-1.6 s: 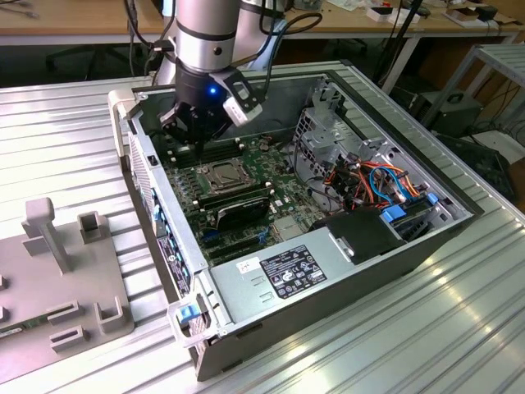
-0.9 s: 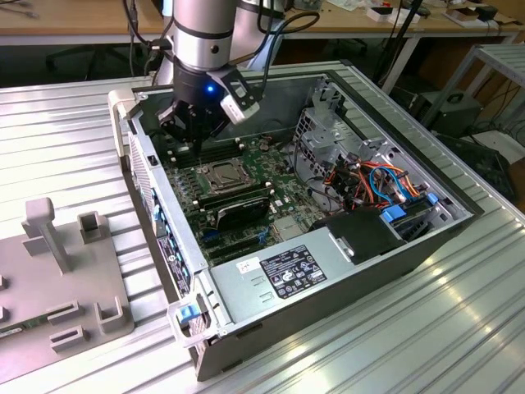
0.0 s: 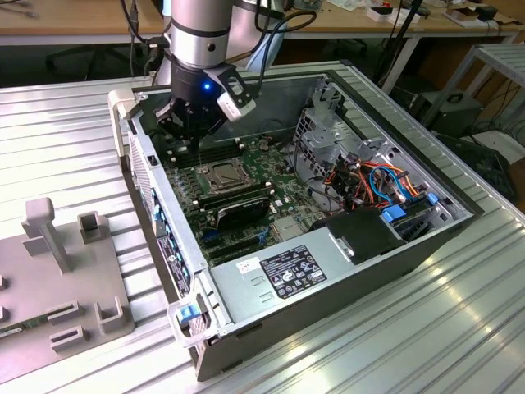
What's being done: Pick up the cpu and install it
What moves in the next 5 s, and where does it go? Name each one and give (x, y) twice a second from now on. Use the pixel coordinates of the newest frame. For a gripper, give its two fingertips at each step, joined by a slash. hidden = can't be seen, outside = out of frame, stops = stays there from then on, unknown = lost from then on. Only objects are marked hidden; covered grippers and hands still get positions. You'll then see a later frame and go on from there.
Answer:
gripper: (194, 152)/(193, 152) (193, 150)/(192, 150) (193, 150)/(192, 150) (192, 149)/(192, 149) (192, 148)/(191, 148) (191, 148)/(191, 148) (192, 148)/(192, 148) (194, 148)/(194, 148) (197, 148)/(196, 148) (200, 147)/(200, 148) (203, 147)/(203, 147)

